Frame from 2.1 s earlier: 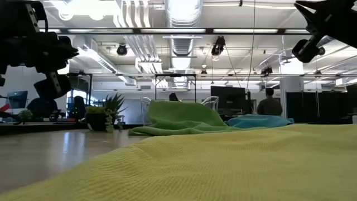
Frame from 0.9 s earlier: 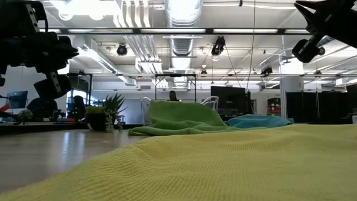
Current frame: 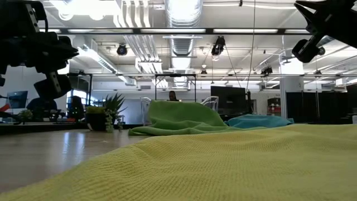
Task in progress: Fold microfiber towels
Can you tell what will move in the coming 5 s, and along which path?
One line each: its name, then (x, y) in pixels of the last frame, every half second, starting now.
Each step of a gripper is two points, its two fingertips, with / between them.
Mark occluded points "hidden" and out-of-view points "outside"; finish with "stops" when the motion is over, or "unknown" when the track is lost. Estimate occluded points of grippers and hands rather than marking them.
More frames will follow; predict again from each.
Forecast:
robot's left gripper: (77, 67)/(77, 67) (77, 67)/(77, 67) (77, 67)/(77, 67) (87, 69)/(87, 69) (102, 34)/(102, 34) outside outside (106, 13)/(106, 13) (58, 40)/(58, 40) (22, 65)/(22, 65) (6, 88)/(6, 88)
robot's right gripper: (294, 5)/(294, 5) (293, 3)/(293, 3) (280, 18)/(280, 18) outside outside outside outside outside outside (240, 45)/(238, 58) (345, 93)/outside

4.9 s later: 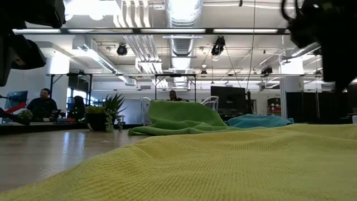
yellow microfiber towel: (234, 163) (234, 163) (234, 163) (245, 152) (230, 87) (200, 73) (183, 95) (245, 120) (238, 129) (231, 139) (226, 145)
robot's left gripper: outside (14, 87)/(14, 87) (20, 85)/(20, 85) (62, 81)/(62, 81) (147, 20)/(147, 20) (125, 9)/(125, 9) (108, 52)/(108, 52) (124, 55)/(124, 55) (107, 68)/(107, 68) (83, 76)/(83, 76) (101, 80)/(101, 80)
robot's right gripper: (329, 85)/(340, 94) outside (343, 134)/outside (284, 71)/(284, 71) outside outside outside outside outside (215, 63)/(210, 76) (246, 76)/(235, 88)

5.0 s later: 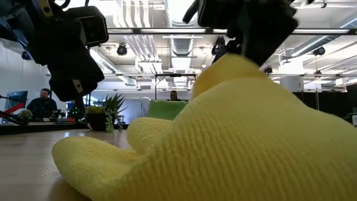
yellow microfiber towel: (226, 145) (248, 131) (248, 131) (248, 131) (241, 139) (237, 142) (244, 133) (237, 116) (223, 106) (213, 101) (200, 98)
robot's left gripper: (101, 80)/(101, 80) (102, 83)/(102, 83) (101, 83)/(101, 83) (95, 80)/(95, 80) (95, 80)/(95, 80) (95, 80)/(95, 80) (95, 80)/(95, 80) (121, 14)/(121, 14) (164, 21)/(164, 14) (188, 24)/outside (200, 33)/(202, 14)
robot's right gripper: (246, 76)/(235, 88) outside (297, 58)/(276, 75) (323, 90)/(296, 107) (351, 116)/(317, 134) outside outside (221, 12)/(221, 12) (207, 26)/(207, 27) (196, 15)/(196, 15) (196, 8)/(196, 8)

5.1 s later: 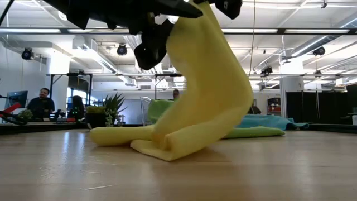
yellow microfiber towel: (196, 98) (181, 89) (194, 84) (194, 79) (183, 70) (164, 59) (144, 69) (119, 80) (99, 72) (57, 73) (67, 75)
green microfiber towel: (194, 123) (194, 123) (194, 123) (194, 123) (194, 123) (194, 123) (194, 123) (194, 123) (194, 123) (203, 123) (249, 127)
robot's left gripper: (199, 33)/(201, 18) (195, 44)/(196, 35) (191, 51)/(193, 42) (174, 61)/(175, 60) (131, 38)/(131, 38) outside outside outside outside outside outside
robot's right gripper: (196, 4)/(196, 4) outside outside outside (236, 6)/(236, 6) outside outside outside (190, 87)/(190, 87) (208, 139)/(208, 139) (293, 128)/(293, 128)

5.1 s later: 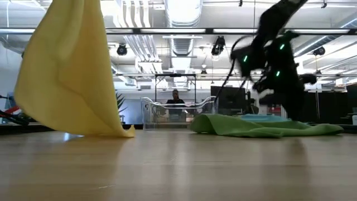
yellow microfiber towel: (69, 75) (109, 74) (159, 72) (159, 71) (154, 71) (150, 68) (156, 66) (170, 63) (173, 64) (169, 72) (158, 85)
robot's left gripper: outside outside outside outside outside outside outside outside outside (97, 44)/(97, 44) (26, 36)/(26, 36)
robot's right gripper: (296, 120)/(296, 120) (243, 6)/(243, 6) (192, 7)/(198, 18) (153, 10)/(172, 21) (155, 39)/(169, 44) (175, 35)/(175, 35) outside outside outside (251, 15)/(251, 15) (300, 17)/(300, 17)

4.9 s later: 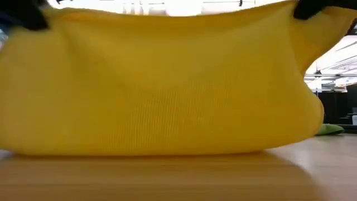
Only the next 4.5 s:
yellow microfiber towel: (159, 83) (154, 97) (150, 111) (146, 118) (142, 122) (141, 125) (129, 137) stops
robot's left gripper: (42, 31)/(42, 31) outside outside (41, 95)/(41, 95) (69, 105)/(69, 105) (87, 109)/(87, 109) (85, 109)/(86, 111) (73, 113)/(72, 115) (90, 127)/(90, 127) (100, 126)/(100, 126)
robot's right gripper: (300, 21)/(300, 22) (328, 40)/(328, 40) (280, 61)/(280, 61) (241, 93)/(241, 93) (223, 102)/(223, 102) (217, 107)/(218, 107) (213, 105)/(217, 108) (194, 75)/(194, 83) (181, 118)/(181, 118) (179, 145)/(179, 145)

